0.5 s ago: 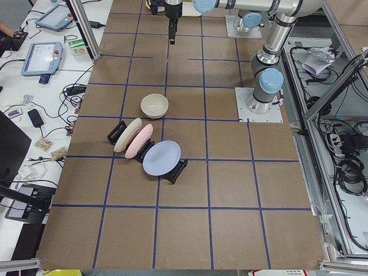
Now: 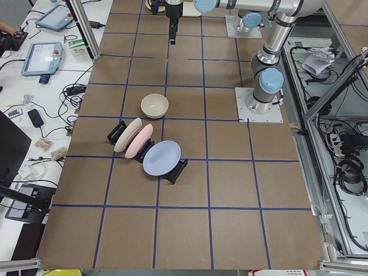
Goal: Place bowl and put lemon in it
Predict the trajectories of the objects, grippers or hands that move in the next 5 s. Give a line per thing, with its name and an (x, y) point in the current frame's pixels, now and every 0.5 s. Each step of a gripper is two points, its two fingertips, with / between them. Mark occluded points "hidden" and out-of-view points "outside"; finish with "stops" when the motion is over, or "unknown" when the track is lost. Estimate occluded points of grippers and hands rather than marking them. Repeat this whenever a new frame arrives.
cream bowl: (155, 106) (155, 106) (155, 106) (155, 106) (155, 106) (155, 106) (155, 106) (157, 99) (158, 83) (160, 67) (165, 57)
left gripper: (155, 14)/(155, 12) outside outside outside outside outside outside (158, 4)/(158, 1) outside outside outside
right gripper: (173, 44)/(173, 41) (166, 67)/(166, 64) (159, 90)/(159, 86) (155, 105)/(156, 100) (155, 113)/(155, 106) (154, 121)/(155, 113) (154, 120)/(155, 115) (155, 112)/(155, 109) (156, 95)/(157, 92) (158, 79)/(159, 76) (164, 67)/(164, 64)

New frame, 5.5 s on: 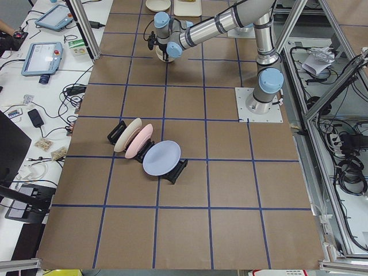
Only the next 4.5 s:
left gripper: outside outside outside outside outside (163, 55)/(163, 50) (164, 57)/(164, 50) (164, 54)/(164, 48) (163, 44)/(163, 39) (154, 16)/(154, 13)
right gripper: (166, 62)/(166, 59) (163, 63)/(164, 59) (161, 63)/(162, 58) (163, 60)/(163, 55) (167, 53)/(168, 49) (172, 46)/(172, 43) stops

